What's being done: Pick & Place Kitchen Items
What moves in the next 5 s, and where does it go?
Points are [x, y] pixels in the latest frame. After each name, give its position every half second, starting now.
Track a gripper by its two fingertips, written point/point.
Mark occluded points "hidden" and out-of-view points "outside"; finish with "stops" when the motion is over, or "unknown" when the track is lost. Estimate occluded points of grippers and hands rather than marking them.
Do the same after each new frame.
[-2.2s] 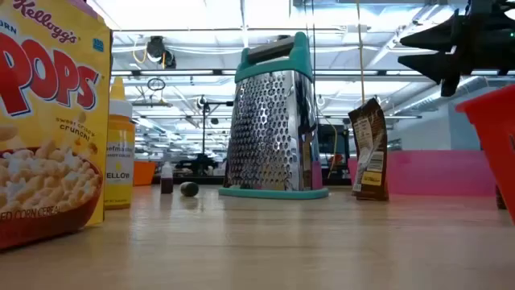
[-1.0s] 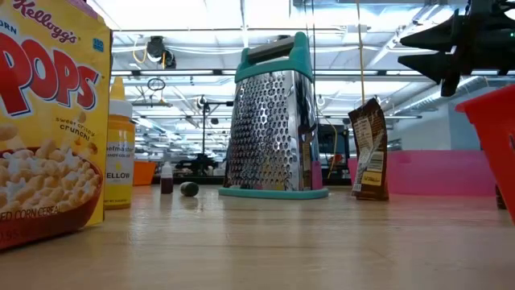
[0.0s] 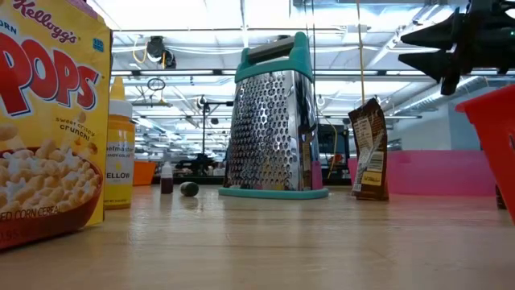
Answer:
robot's left gripper: [117, 121]/[97, 105] [127, 117]/[117, 104] [136, 82]/[137, 61] [134, 89]/[140, 71] stops
robot's right gripper: [398, 58]/[397, 72] [403, 34]/[399, 51] [363, 86]/[369, 90] [329, 130]/[335, 133] [312, 154]/[319, 155] [313, 154]/[320, 155] [311, 173]/[319, 173] [311, 171]/[315, 171] [315, 171]/[316, 171] [321, 137]/[322, 138] [328, 112]/[329, 113]

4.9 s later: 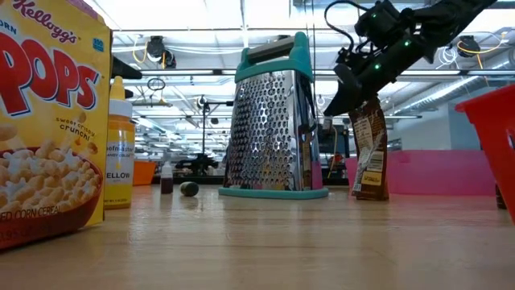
small dropper bottle with red cap: [327, 122] [333, 112] [354, 87] [392, 49] [430, 11] hidden hidden hidden hidden hidden hidden
robot's left gripper: [134, 92]/[142, 75] [137, 90]/[143, 71] [139, 85]/[144, 65] [140, 85]/[143, 62] stops
robot's right gripper: [327, 114]/[328, 115] [331, 107]/[332, 108] [342, 82]/[343, 84] [372, 43]/[370, 46] outside outside outside outside outside outside outside

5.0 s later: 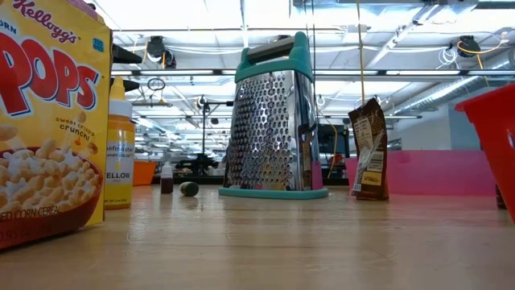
robot's right gripper: outside [363, 69]/[365, 69] [333, 108]/[336, 109] [328, 129]/[331, 129] [329, 121]/[333, 122] [318, 137]/[323, 138] [315, 146]/[320, 147] [310, 157]/[315, 158] [308, 162]/[313, 163] [299, 170]/[303, 171] [302, 171]/[303, 171]

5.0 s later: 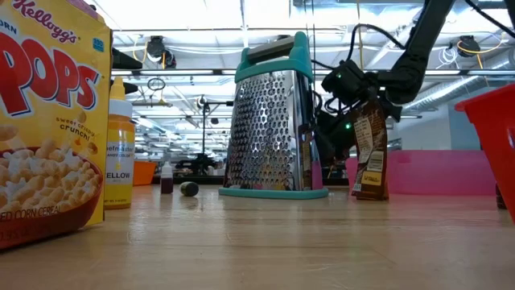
small dark dropper bottle: hidden hidden [351, 80] [419, 31] hidden hidden hidden hidden hidden hidden hidden
robot's left gripper: [139, 87]/[143, 65] [139, 87]/[143, 66] [139, 87]/[143, 66] [139, 87]/[143, 66] [139, 89]/[143, 68] [139, 90]/[143, 68] [139, 91]/[143, 70] [139, 91]/[143, 70] [138, 91]/[143, 70] [174, 80]/[183, 66] [224, 114]/[234, 106]
robot's right gripper: [302, 171]/[303, 171] [313, 119]/[314, 119] [340, 71]/[339, 74] [405, 15]/[400, 21] outside outside outside outside outside outside outside/[506, 63]

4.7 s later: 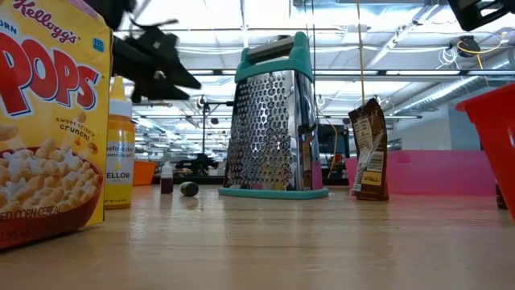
robot's left gripper: [192, 98]/[203, 88] [240, 117]/[250, 112] [251, 122]/[261, 118] [246, 126]/[256, 124] [247, 146]/[258, 144] [252, 145]/[264, 142] [254, 143]/[265, 140] [257, 156]/[268, 153] [257, 153]/[269, 151] [269, 150]/[280, 148] [271, 153]/[282, 152]
robot's right gripper: outside outside/[507, 87] outside/[509, 131] outside/[508, 124] outside/[507, 121] outside/[507, 121] outside/[507, 121] outside/[507, 121] outside/[507, 120] outside/[507, 120] outside/[512, 133]

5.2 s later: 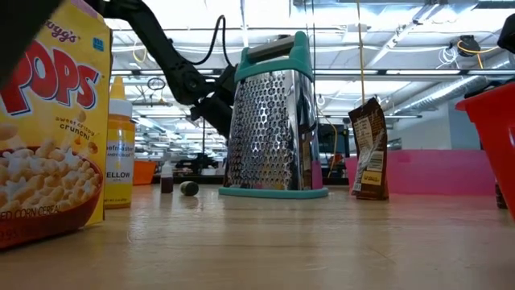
robot's left gripper: [265, 159]/[274, 163] [261, 141]/[266, 145] [260, 152]/[263, 157] [261, 166]/[264, 170] [256, 174]/[261, 172] [257, 175]/[257, 175] [256, 131]/[257, 131] [252, 75]/[252, 75] [231, 53]/[231, 53] [193, 60]/[194, 58] [183, 62]/[184, 58]
robot's right gripper: outside outside/[513, 125] outside/[513, 125] outside/[501, 118] [505, 115]/[488, 120] [502, 115]/[485, 120] [424, 71]/[416, 78] [364, 98]/[362, 101] [328, 110]/[329, 112] [316, 134]/[317, 134] [311, 155]/[313, 154]

